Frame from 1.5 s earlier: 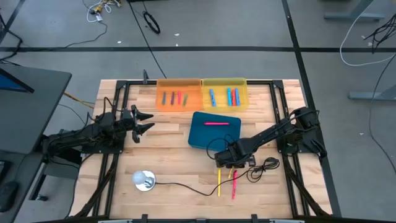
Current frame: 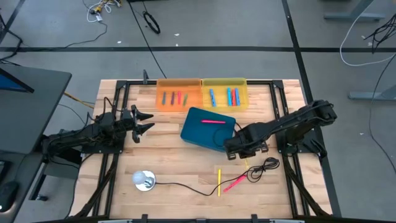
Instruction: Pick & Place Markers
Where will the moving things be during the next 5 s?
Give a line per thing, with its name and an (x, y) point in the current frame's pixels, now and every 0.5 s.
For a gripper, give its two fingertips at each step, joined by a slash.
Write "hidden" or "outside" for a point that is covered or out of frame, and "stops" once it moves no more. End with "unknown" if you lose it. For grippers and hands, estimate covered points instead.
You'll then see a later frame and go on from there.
yellow marker: (245, 157) (244, 155) (244, 152) (240, 148) (226, 137) (214, 127) (211, 122) (211, 125) stops
robot's right gripper: (244, 157)/(244, 156) (244, 156)/(245, 155) (244, 156)/(245, 155) (243, 150)/(243, 150) (229, 139)/(229, 139) (215, 128)/(215, 127) (213, 122)/(213, 122) (212, 126)/(212, 126) (214, 128)/(214, 127) (213, 130)/(214, 126) (210, 130)/(213, 126)

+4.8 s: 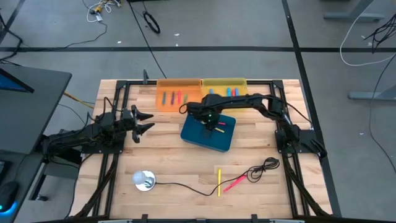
robot's right gripper: (211, 129)/(213, 125) (209, 130)/(213, 127) (209, 129)/(214, 128) (208, 139)/(214, 138) (211, 156)/(216, 155) (215, 168)/(221, 168) (215, 173)/(221, 172) (214, 174)/(220, 174) (213, 180)/(218, 180) (214, 179)/(220, 179) (217, 179)/(222, 178)

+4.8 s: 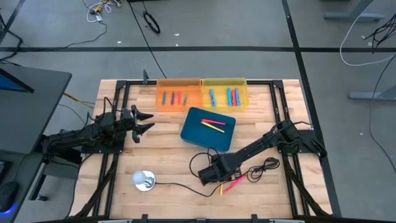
yellow marker: (222, 182) (222, 182) (221, 181) (222, 180) (221, 173) (218, 164) (218, 162) (222, 158) (220, 146) (216, 132) (212, 124)
robot's right gripper: (216, 179)/(222, 178) (220, 182)/(226, 181) (217, 180)/(222, 179) (220, 179)/(220, 179) (219, 169)/(219, 169) (217, 163)/(217, 163) (216, 163)/(216, 163) (221, 161)/(221, 160) (219, 147)/(219, 147) (217, 133)/(217, 132) (214, 124)/(214, 124)

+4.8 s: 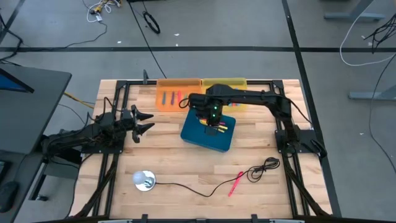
yellow marker: (213, 125) (211, 123) (210, 128) (210, 131) (210, 134) (210, 134) (210, 134) (210, 134) (210, 134) hidden (210, 134)
robot's right gripper: (214, 126)/(214, 126) (211, 124)/(211, 123) (210, 128)/(210, 128) (210, 131)/(210, 131) (209, 136)/(211, 130) (208, 134)/(211, 127) (204, 131)/(210, 126) (198, 135)/(207, 134) (190, 143)/(199, 143) (195, 153)/(205, 152) (199, 171)/(209, 171)

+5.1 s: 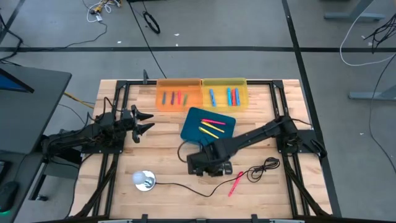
pink marker: (235, 184) (235, 184) hidden hidden hidden (235, 186) (236, 194) (237, 202) (238, 207) (237, 192) (230, 167)
robot's right gripper: (201, 175)/(211, 175) (209, 189)/(219, 191) (221, 195)/(231, 197) (228, 192)/(238, 194) (231, 188)/(240, 190) (230, 189)/(235, 190) (231, 189)/(232, 189) (235, 198)/(236, 198) (240, 215)/(240, 215) (242, 200)/(242, 199) (239, 172)/(239, 171)

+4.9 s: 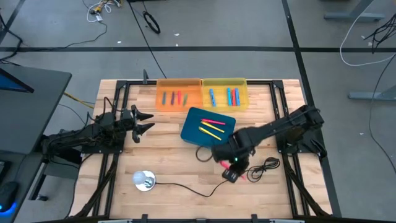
pink marker: (233, 171) (222, 150) (212, 131) (210, 128) (209, 132) (207, 134) stops
robot's right gripper: (239, 177)/(239, 177) (234, 154)/(234, 154) (217, 134)/(217, 134) (213, 129)/(213, 129) (213, 132)/(213, 132) (210, 135)/(210, 135) (212, 138)/(212, 137) (211, 139)/(213, 136) (205, 137)/(209, 130) (204, 127)/(208, 111) (218, 104)/(225, 88)

